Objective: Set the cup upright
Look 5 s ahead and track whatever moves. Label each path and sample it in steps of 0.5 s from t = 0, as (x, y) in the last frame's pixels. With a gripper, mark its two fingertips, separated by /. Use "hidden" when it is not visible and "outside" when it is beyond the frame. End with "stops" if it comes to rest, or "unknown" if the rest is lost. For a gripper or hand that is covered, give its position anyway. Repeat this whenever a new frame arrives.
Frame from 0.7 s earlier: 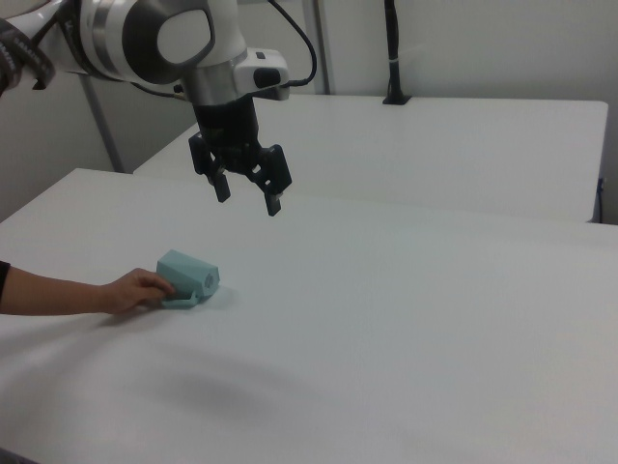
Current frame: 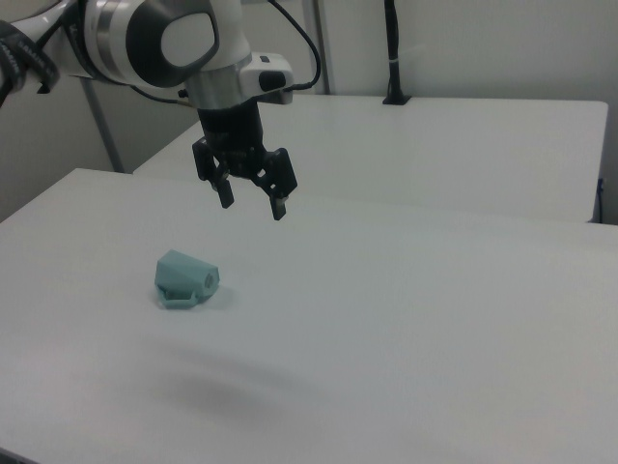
teal mug: (186, 278) (186, 278) (186, 278) (186, 278) (186, 278) (186, 278) (186, 278) (186, 278) (186, 278) (189, 262) (193, 243)
gripper: (280, 215)/(232, 204) (237, 195)/(196, 190) (172, 188)/(147, 195) (140, 199)/(126, 216) (151, 214)/(143, 238) (159, 225)/(153, 250) (159, 230)/(154, 255) (165, 240)/(159, 266) (180, 249)/(175, 273) (189, 260)/(188, 267) (190, 258)/(190, 262)

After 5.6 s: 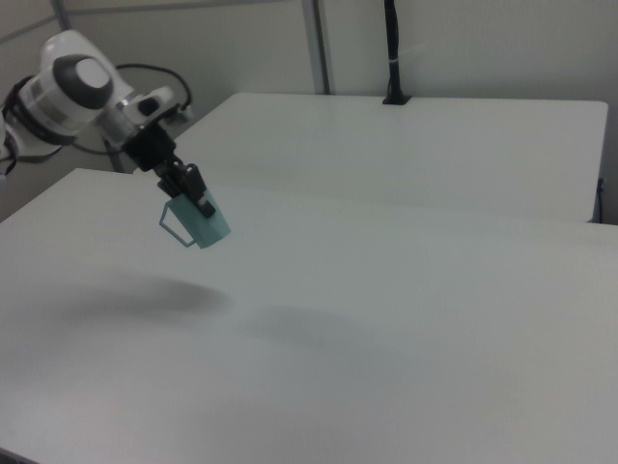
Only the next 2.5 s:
teal mug: (197, 218) (224, 263) (250, 307) (256, 315) stops
gripper: (211, 213)/(209, 213) (253, 264)/(250, 263) (278, 318)/(275, 316) (277, 326)/(273, 324) (281, 329)/(268, 320) (281, 270)/(248, 249)

